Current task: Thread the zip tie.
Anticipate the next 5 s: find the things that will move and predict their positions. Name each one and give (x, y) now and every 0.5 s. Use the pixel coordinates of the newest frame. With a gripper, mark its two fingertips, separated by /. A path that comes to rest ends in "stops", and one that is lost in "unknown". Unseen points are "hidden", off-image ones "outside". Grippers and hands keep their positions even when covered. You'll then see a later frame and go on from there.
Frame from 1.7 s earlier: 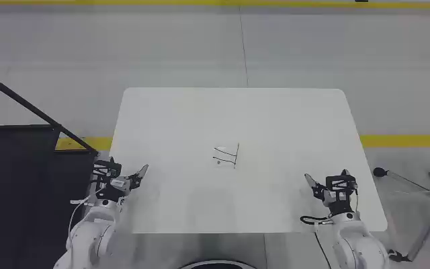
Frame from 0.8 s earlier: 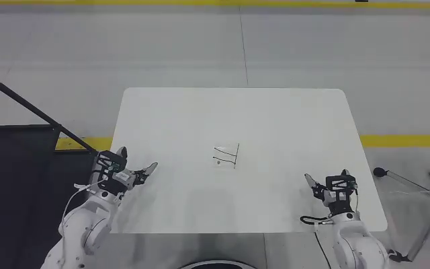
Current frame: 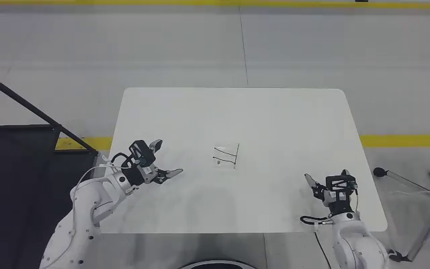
robot's left gripper: (158, 139)/(183, 172) (181, 140)/(201, 167) (190, 142)/(209, 155) (190, 145)/(214, 150) (196, 145)/(220, 149) (205, 146)/(221, 147) (208, 145)/(222, 145) (211, 146)/(222, 146) (214, 146)/(219, 146) (214, 146)/(217, 146) (211, 140)/(211, 140)

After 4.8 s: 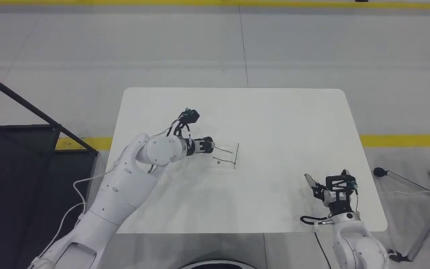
black zip tie: (221, 149) (220, 148) (218, 148) (223, 153) (229, 160) (231, 158) (232, 159) (235, 163) stops
robot's left gripper: (214, 144)/(215, 144) (206, 137)/(206, 137) (204, 140)/(204, 140) (215, 152)/(215, 152) (219, 152)/(219, 153) (219, 150)/(219, 150) (220, 152)/(220, 152) (224, 157)/(224, 157) stops
robot's right gripper: (304, 175)/(346, 171) (304, 175)/(346, 171) (304, 175)/(346, 171) (284, 175)/(320, 165) (271, 173)/(301, 161) (263, 176)/(284, 161) (271, 175)/(272, 162) (255, 172)/(258, 164) (245, 168)/(247, 165) (242, 168)/(243, 166) (242, 167)/(242, 167)

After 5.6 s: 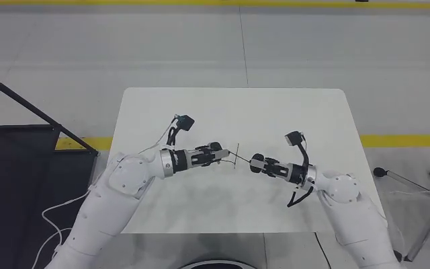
black zip tie: (241, 157) (249, 152) (247, 151) (249, 148) (249, 147) stops
robot's left gripper: (221, 149)/(230, 152) (217, 141)/(226, 143) (220, 142)/(231, 146) (232, 140)/(245, 151) (233, 141)/(246, 153) (236, 138)/(251, 157) (242, 136)/(249, 145) (243, 137)/(249, 144) (243, 136)/(248, 142) (245, 138)/(247, 140) (245, 139)/(245, 139)
robot's right gripper: (249, 160)/(249, 160) (257, 156)/(257, 156) (256, 155)/(256, 155) (256, 152)/(256, 152) (254, 155)/(254, 155) (255, 149)/(255, 149) stops

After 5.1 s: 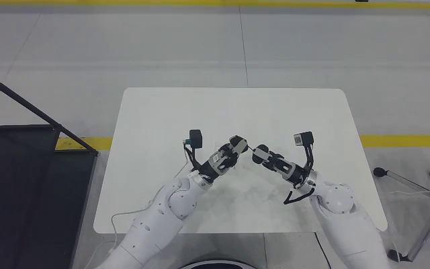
black zip tie: (247, 145) (247, 145) (247, 145) (247, 145) (247, 145) (247, 145) (247, 145) (245, 144) (228, 141) (207, 138) (195, 134)
robot's left gripper: (245, 139)/(245, 139) (245, 138)/(245, 138) (245, 138)/(245, 138) (246, 139)/(246, 139) (246, 139)/(246, 139) (245, 138)/(248, 141) (245, 138)/(247, 140) (246, 138)/(246, 139) (228, 132)/(228, 132) (197, 131)/(197, 131) (195, 129)/(195, 129)
robot's right gripper: (254, 149)/(254, 149) (253, 149)/(253, 149) (253, 149)/(253, 149) (253, 149)/(253, 149) (253, 149)/(253, 149) (253, 149)/(253, 149) (253, 149)/(253, 149) (253, 149)/(253, 149) (260, 151)/(260, 149) (259, 152)/(262, 149) (232, 162)/(251, 149)

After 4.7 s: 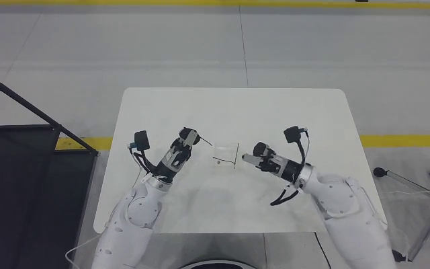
black zip tie: (198, 137) (193, 132) (181, 126) (176, 123) (173, 122) (164, 120) (156, 118) (155, 117) (155, 117) (156, 118) (172, 125)
clear plastic bag: (226, 155) (226, 155) (226, 155) hidden hidden (226, 155) (226, 155) (226, 155) (222, 146) stops
robot's left gripper: (195, 129)/(195, 129) (190, 125)/(190, 125) (173, 118)/(173, 118) (172, 117)/(172, 117) (172, 117)/(172, 117) (160, 114)/(160, 114) (150, 113)/(150, 113) (150, 113)/(150, 112) (150, 113)/(150, 112) (151, 113)/(151, 113) (177, 115)/(177, 115)
robot's right gripper: (243, 157)/(255, 148) (230, 164)/(250, 149) (212, 162)/(246, 140) (211, 164)/(244, 140) (204, 164)/(230, 139) (204, 158)/(221, 142) (205, 159)/(217, 147) (209, 160)/(218, 150) (212, 154)/(213, 153) (215, 145)/(215, 145) (234, 138)/(234, 138)

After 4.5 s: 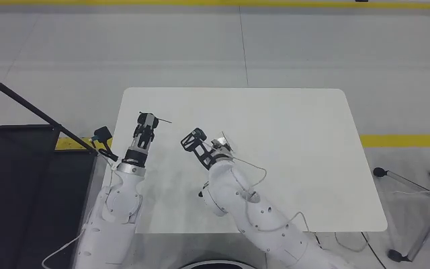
black zip tie: (156, 118) (172, 125) (189, 132) (206, 140) (215, 153) (221, 156) (222, 156) (223, 155) (221, 151) (218, 147) (217, 145)
black zip tie: hidden hidden hidden (236, 139) (231, 146) (225, 153) (225, 157) (227, 161) (227, 160) stops
robot's left gripper: (151, 113)/(151, 113) (177, 115)/(177, 115) (187, 117)/(187, 117) (205, 132)/(205, 132) (218, 148)/(219, 148) (223, 149)/(223, 149) (226, 147)/(226, 147) (225, 146)/(225, 146) (224, 145)/(224, 145) (221, 140)/(221, 140) (219, 137)/(219, 137)
robot's right gripper: (215, 145)/(215, 145) (234, 138)/(234, 138) (239, 141)/(239, 141) (230, 136)/(231, 136) (227, 147)/(227, 147) (222, 150)/(223, 149) (222, 157)/(222, 156) (222, 160)/(222, 160) (221, 160)/(221, 160) (223, 166)/(223, 165) (223, 162)/(223, 162)

